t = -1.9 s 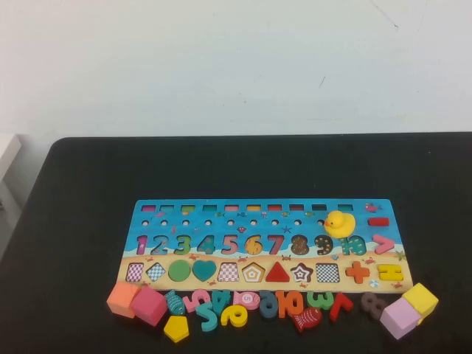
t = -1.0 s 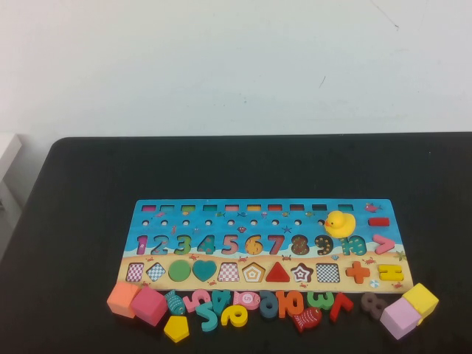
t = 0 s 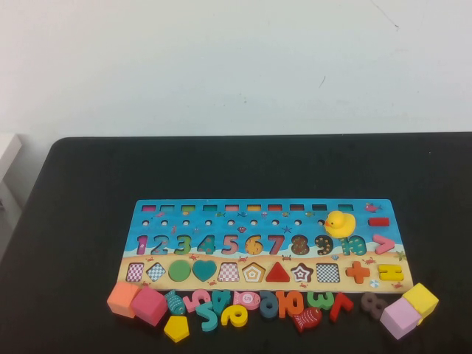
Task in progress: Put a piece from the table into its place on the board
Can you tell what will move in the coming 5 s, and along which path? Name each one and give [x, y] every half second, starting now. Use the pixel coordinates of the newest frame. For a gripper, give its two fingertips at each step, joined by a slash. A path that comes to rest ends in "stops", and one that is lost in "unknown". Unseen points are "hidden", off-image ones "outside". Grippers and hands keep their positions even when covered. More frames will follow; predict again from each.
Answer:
robot's left gripper: outside outside outside [1, 344]/[1, 344] [11, 337]/[11, 337] [47, 322]/[47, 323] [115, 320]/[115, 320] [143, 350]/[145, 353] [173, 322]/[204, 337] [175, 326]/[204, 338] [163, 338]/[192, 351]

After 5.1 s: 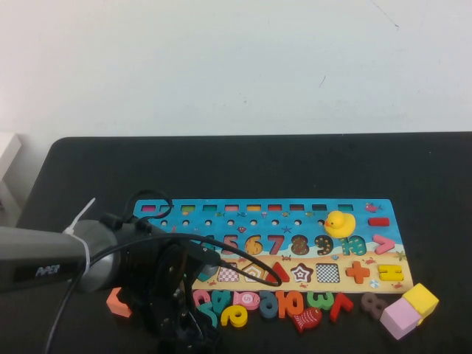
yellow pentagon piece: hidden [176, 328] [172, 331] hidden hidden hidden hidden hidden hidden hidden [253, 272]
robot's left gripper: [165, 335]/[194, 347] [164, 325]/[192, 336] [170, 333]/[189, 341] [176, 287]/[196, 297] [232, 258]/[249, 270] [252, 274]/[268, 286] [255, 263]/[271, 275] [248, 274]/[264, 286] [250, 274]/[265, 285] [247, 271]/[267, 285] [249, 249]/[268, 263]

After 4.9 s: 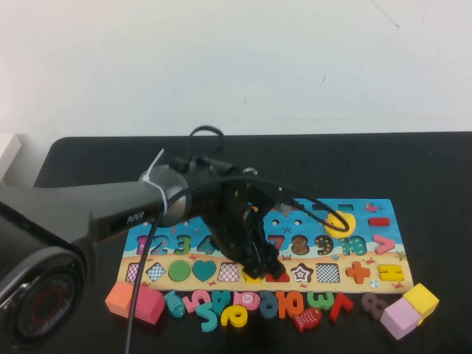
robot's left gripper: [248, 260]/[269, 275] [247, 268]/[248, 269] [253, 286]/[253, 286] [252, 288]/[252, 288] [251, 240]/[252, 240] [201, 260]/[201, 260] [116, 277]/[116, 277] [44, 323]/[44, 323] outside outside outside

